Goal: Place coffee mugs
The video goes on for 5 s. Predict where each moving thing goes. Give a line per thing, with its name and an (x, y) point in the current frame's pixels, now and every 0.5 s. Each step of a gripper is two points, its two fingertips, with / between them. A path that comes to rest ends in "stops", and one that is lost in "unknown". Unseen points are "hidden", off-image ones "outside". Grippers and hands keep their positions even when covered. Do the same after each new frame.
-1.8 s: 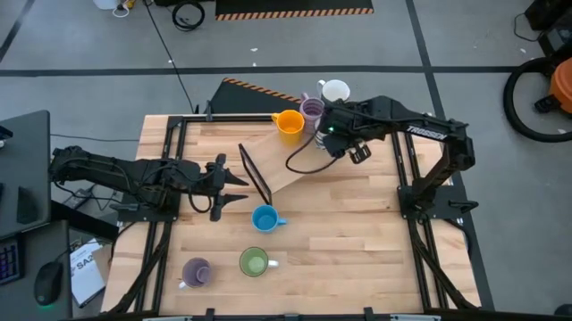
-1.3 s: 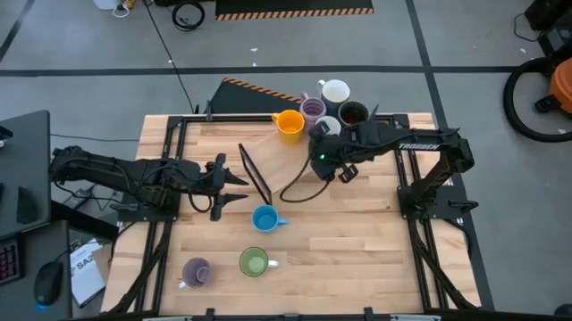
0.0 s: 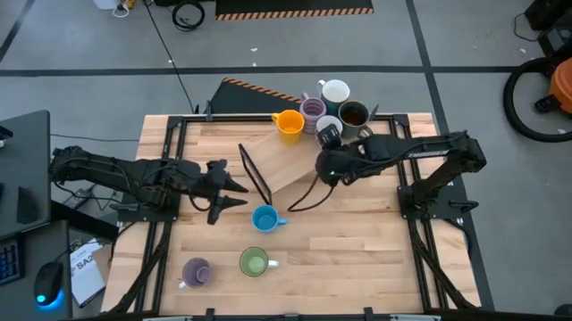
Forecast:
robot's left gripper: (249, 192)/(247, 202) (249, 201)/(249, 211) (247, 215)/(244, 225) (253, 220)/(248, 230) (255, 219)/(248, 223) (259, 217)/(251, 221) (259, 217)/(252, 222) (258, 219)/(251, 225) (258, 217)/(252, 224) (256, 219)/(251, 228) (252, 214)/(250, 225)
robot's right gripper: (327, 153)/(324, 147) (316, 187)/(314, 179) (306, 209)/(305, 202) (310, 229)/(309, 222) (310, 237)/(310, 229) (301, 229)/(302, 221) (290, 231)/(291, 221) (282, 226)/(284, 214) (279, 227)/(280, 218) (280, 230)/(280, 226) (285, 225)/(286, 221)

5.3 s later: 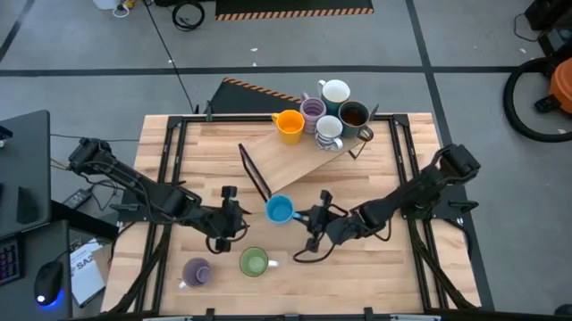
blue mug: (281, 210) (296, 189) (303, 176) (309, 161) (310, 152) (308, 149) stops
robot's right gripper: (293, 217)/(295, 213) (308, 199)/(310, 195) (314, 189)/(317, 185) (319, 172)/(322, 169) (319, 162)/(322, 159) (316, 158)/(320, 155) (314, 160)/(319, 155) stops

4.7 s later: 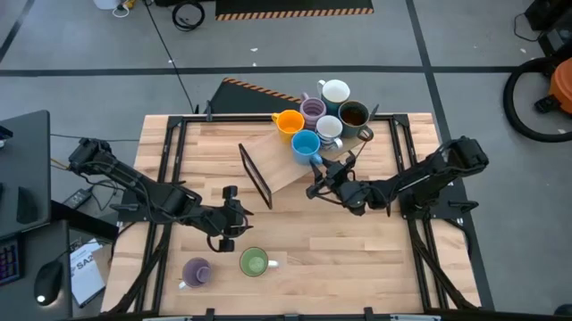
light green mug with white handle: (256, 262) (256, 262) (256, 262) (256, 262) (256, 262) (256, 262) (256, 261) (262, 253) (273, 241) (284, 206) (275, 167)
robot's left gripper: (254, 215)/(254, 227) (254, 216)/(253, 228) (250, 236)/(248, 248) (243, 257)/(239, 269) (243, 260)/(237, 271) (245, 265)/(235, 270) (247, 263)/(240, 265) (244, 264)/(242, 264) (261, 257)/(260, 258) (282, 219)/(282, 221) (278, 173)/(278, 174)
robot's right gripper: (310, 160)/(317, 156) (312, 163)/(321, 156) (315, 180)/(324, 169) (315, 196)/(322, 183) (313, 193)/(320, 180) (313, 193)/(320, 181) (313, 194)/(320, 182) (312, 196)/(319, 184) (318, 194)/(326, 183) stops

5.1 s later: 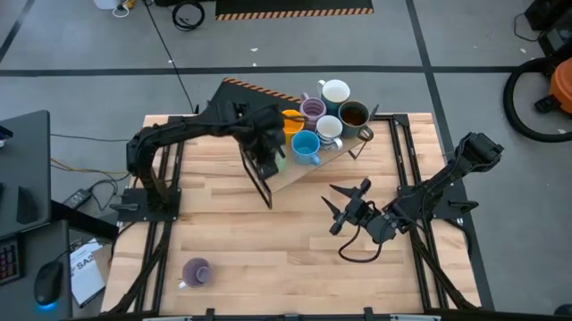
light green mug with white handle: (272, 159) (268, 153) (263, 148) (259, 143) stops
robot's left gripper: (275, 167)/(275, 168) (264, 147)/(264, 148) (261, 147)/(262, 148) (258, 150)/(259, 151) (258, 151)/(259, 153) (260, 149)/(261, 152) (263, 146)/(266, 152) (269, 147)/(272, 152) (273, 143)/(275, 148) (275, 153)/(275, 161) (262, 218)/(259, 226)
robot's right gripper: (322, 196)/(330, 185) (318, 198)/(326, 187) (318, 197)/(325, 186) (318, 197)/(325, 186) (316, 197)/(323, 186) (316, 197)/(322, 186) (316, 197)/(322, 186) (315, 198)/(322, 187) stops

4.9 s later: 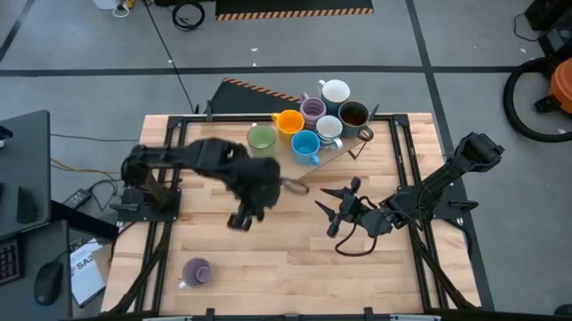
purple mug with white handle: (196, 273) (196, 273) (196, 273) (196, 273) hidden (196, 273) (196, 273) hidden hidden (263, 231) (268, 228)
robot's left gripper: (267, 207)/(264, 215) (249, 237)/(247, 246) (238, 258)/(236, 268) (230, 270)/(229, 279) (196, 274)/(196, 282) (186, 285)/(185, 294) (192, 281)/(187, 294) (196, 282)/(194, 286) (223, 270)/(223, 271) (252, 245)/(253, 247) (266, 235)/(267, 237)
robot's right gripper: (315, 200)/(321, 189) (311, 211)/(315, 199) (298, 216)/(301, 203) (295, 212)/(298, 199) (293, 215)/(295, 202) (296, 234)/(293, 220) (296, 234)/(293, 220) (295, 234)/(293, 220) (295, 225)/(295, 212) (303, 224)/(305, 211) (309, 239)/(310, 226)

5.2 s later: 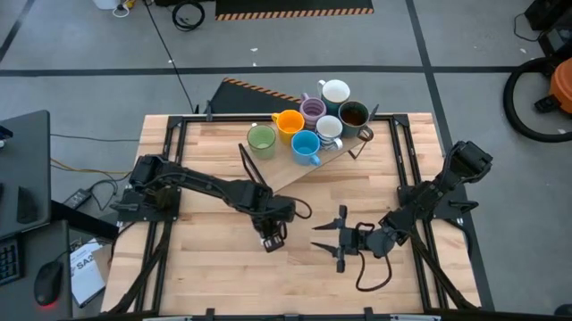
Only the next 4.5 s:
robot's left gripper: (273, 234)/(273, 235) (273, 242)/(274, 243) (273, 239)/(274, 242) (278, 238)/(281, 246) (264, 237)/(262, 247) (251, 246)/(249, 255) (269, 251)/(268, 260) (286, 250)/(285, 260) (282, 263)/(280, 272) (272, 252)/(270, 261)
robot's right gripper: (311, 242)/(312, 228) (311, 246)/(311, 232) (311, 249)/(311, 235) (312, 248)/(312, 234) (311, 247)/(311, 233) (310, 247)/(310, 233) (307, 256)/(306, 243) (299, 263)/(298, 251) (297, 260)/(298, 247) (297, 258)/(298, 244)

